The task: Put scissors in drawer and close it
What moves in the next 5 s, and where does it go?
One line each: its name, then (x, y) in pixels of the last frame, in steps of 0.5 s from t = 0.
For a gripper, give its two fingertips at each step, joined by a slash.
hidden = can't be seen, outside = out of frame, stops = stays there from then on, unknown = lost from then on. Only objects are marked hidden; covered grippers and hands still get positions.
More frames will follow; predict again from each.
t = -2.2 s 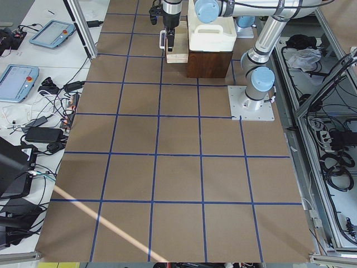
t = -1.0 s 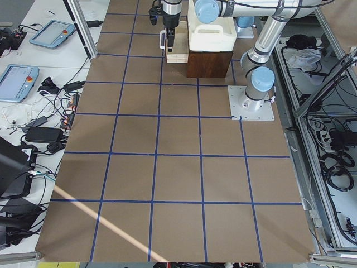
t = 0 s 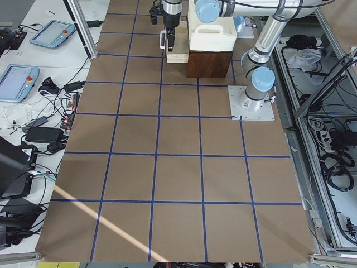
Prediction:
robot's right gripper: outside outside outside (161, 3)/(151, 2) (161, 5)/(152, 4) (161, 5)/(153, 5) (161, 6)/(153, 5) (159, 5)/(155, 5) (159, 4)/(155, 4) outside outside

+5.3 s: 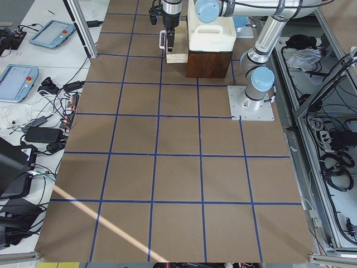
orange-handled scissors: hidden hidden hidden hidden (175, 36) (175, 41) stops
robot's left gripper: (170, 52)/(170, 40) (171, 53)/(170, 41) (171, 52)/(170, 41) (171, 52)/(170, 40) (171, 52)/(170, 40) (171, 53)/(170, 41) (170, 53)/(170, 41) (169, 53)/(169, 41) (162, 53)/(161, 41) (155, 49)/(154, 38) (153, 49)/(152, 38)
robot's right gripper: outside (168, 7)/(163, 7) (171, 23)/(166, 23) (173, 31)/(169, 31) (174, 34)/(170, 34) (176, 35)/(168, 35) (175, 26)/(161, 24) (170, 8)/(159, 1) outside outside outside

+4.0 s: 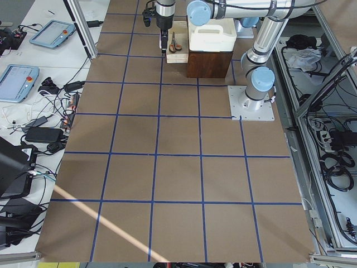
orange-handled scissors: (175, 44) (175, 44) (175, 44) (175, 44) (175, 44) (175, 44) (176, 44) (178, 44) (180, 44) (182, 44) (184, 44)
wooden drawer with white handle: (177, 43) (177, 43) (177, 43) (177, 43) (177, 43) (178, 43) (179, 43) (181, 43) (183, 43) (185, 43) (187, 43)
robot's left gripper: (162, 53)/(162, 41) (155, 50)/(155, 38) (154, 49)/(152, 38) (154, 50)/(151, 40) (157, 53)/(154, 44) (159, 54)/(156, 45) (161, 52)/(158, 43) (163, 52)/(160, 44) (166, 52)/(163, 44) (169, 52)/(166, 44) (172, 52)/(169, 44)

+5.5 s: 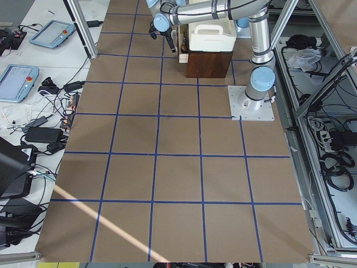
wooden drawer with white handle: (189, 43) (192, 43) (195, 43) stops
robot's left gripper: (175, 52)/(172, 45) (179, 52)/(176, 44) (181, 53)/(178, 46) (183, 52)/(181, 46) (185, 51)/(182, 45) (183, 50)/(181, 44) (167, 46)/(165, 37) (153, 43)/(155, 33) (151, 43)/(153, 32) (157, 52)/(158, 40) (163, 53)/(162, 41)

